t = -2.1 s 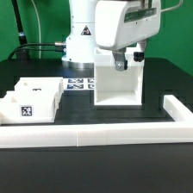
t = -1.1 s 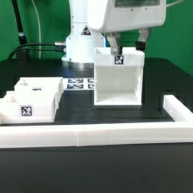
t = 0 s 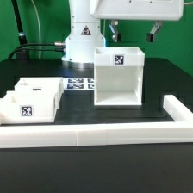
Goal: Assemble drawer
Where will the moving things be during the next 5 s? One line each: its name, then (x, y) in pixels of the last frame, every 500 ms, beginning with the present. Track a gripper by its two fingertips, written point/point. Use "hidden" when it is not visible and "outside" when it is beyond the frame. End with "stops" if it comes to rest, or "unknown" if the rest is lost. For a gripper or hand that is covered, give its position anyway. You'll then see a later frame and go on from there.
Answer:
white drawer housing: (119, 76) (119, 76) (119, 76) (119, 76) (118, 76) (117, 77) (120, 82) (122, 91) (122, 90) (122, 90) (130, 88)
gripper: (119, 40)/(146, 40) (122, 45)/(150, 44) (124, 51)/(152, 48) (126, 58)/(153, 56) (137, 57)/(142, 57) (138, 57)/(140, 57) (142, 61)/(144, 60) (146, 68)/(148, 68) (147, 67)/(150, 67) (149, 68)/(151, 68) (152, 67)/(154, 66)

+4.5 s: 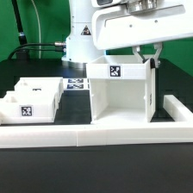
white drawer housing: (122, 90) (130, 88) (137, 86) (144, 86) (150, 87) (154, 90) (157, 94) (158, 96) stops
gripper: (149, 68)/(151, 68) (152, 67)/(154, 66) (154, 67)/(156, 66) (156, 69)/(156, 69) (155, 70)/(156, 71) (162, 74)/(162, 74) (166, 78)/(167, 78) (167, 79)/(168, 79) (164, 77)/(173, 80) (159, 70)/(174, 72) (141, 44)/(156, 40)

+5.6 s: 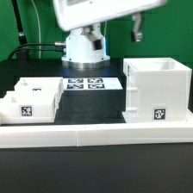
white drawer with knob: (29, 107) (29, 107) (29, 107) (29, 107) (29, 107) (29, 107) (29, 107) (30, 107) (31, 107) (35, 103) (43, 97)
gripper: (102, 48)/(134, 41) (92, 51)/(127, 44) (64, 63)/(97, 60) (61, 66)/(94, 63) (47, 83)/(79, 80) (42, 98)/(73, 96) (40, 109)/(70, 107) (44, 109)/(65, 108) (54, 108)/(56, 108) (54, 108)/(56, 108) (66, 97)/(68, 97)

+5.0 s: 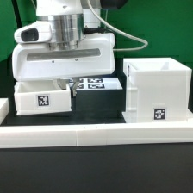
white drawer with knob: (43, 97) (48, 99) (58, 102) (70, 104) (81, 105) (84, 110) (96, 112) (106, 112) (109, 113) (110, 113) (112, 113)
gripper: (66, 97)/(68, 97) (68, 99)/(70, 98) (68, 99)/(69, 98) (75, 99)/(76, 99) (76, 101)/(77, 100) (80, 104)/(80, 103) (90, 106)/(89, 106) (93, 107)/(92, 106) (100, 106)/(100, 106) (103, 107)/(103, 107) (101, 108)/(101, 107)

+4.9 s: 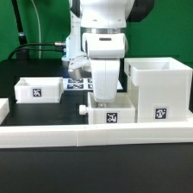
white drawer with knob: (111, 113) (118, 114) (119, 113) (119, 114) (119, 115) (119, 115) (119, 115) (119, 115) (127, 114) (136, 114) (143, 114)
gripper: (101, 108)/(101, 107) (106, 108)/(106, 107) (108, 108)/(107, 107) (108, 106)/(107, 102) (104, 95)/(101, 85) (83, 97)/(82, 87) (71, 107)/(70, 96) (71, 112)/(69, 100) (89, 116)/(86, 103) (103, 115)/(101, 102) (113, 115)/(110, 101)

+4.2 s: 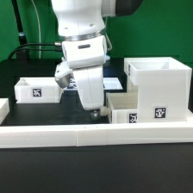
white drawer with knob: (132, 114) (139, 114) (146, 114) (152, 113) stops
gripper: (94, 116)/(92, 103) (109, 115)/(106, 101) (112, 115)/(110, 101) (97, 104)/(97, 92) (89, 98)/(91, 87) (74, 92)/(79, 82) (57, 83)/(76, 75) (50, 83)/(76, 77) (50, 81)/(76, 77) (50, 85)/(76, 82) (45, 91)/(70, 90)

